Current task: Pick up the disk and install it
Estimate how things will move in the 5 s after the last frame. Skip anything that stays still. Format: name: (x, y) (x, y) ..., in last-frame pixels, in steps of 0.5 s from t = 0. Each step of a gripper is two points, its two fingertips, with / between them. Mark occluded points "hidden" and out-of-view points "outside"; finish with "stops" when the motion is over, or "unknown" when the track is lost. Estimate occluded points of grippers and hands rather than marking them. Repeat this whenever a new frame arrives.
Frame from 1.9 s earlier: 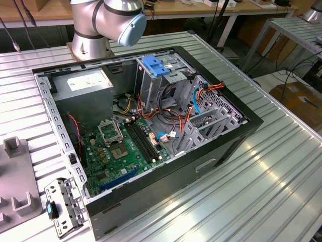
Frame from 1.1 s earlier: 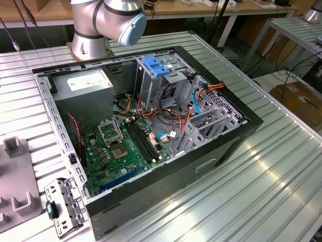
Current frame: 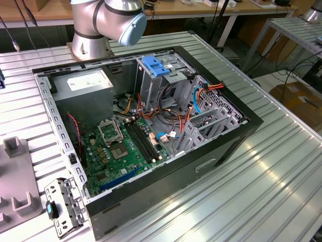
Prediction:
hard disk in blue caddy: (2, 80) (3, 76) (4, 72) (5, 71) (5, 71) (6, 69) (7, 66) (9, 63) (10, 59) (11, 55) (12, 52)

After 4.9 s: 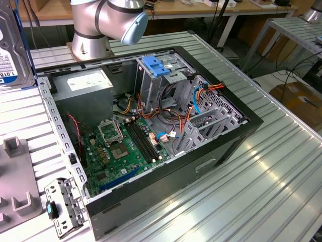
hard disk in blue caddy: (12, 52) (14, 50) (15, 48) (18, 46) (20, 45) (22, 44) (24, 43) (27, 42) (31, 42) (34, 41) (37, 40)
gripper: outside outside outside outside outside outside outside outside outside/(1, 33) (5, 22)/(8, 32) (11, 22)/(14, 32)

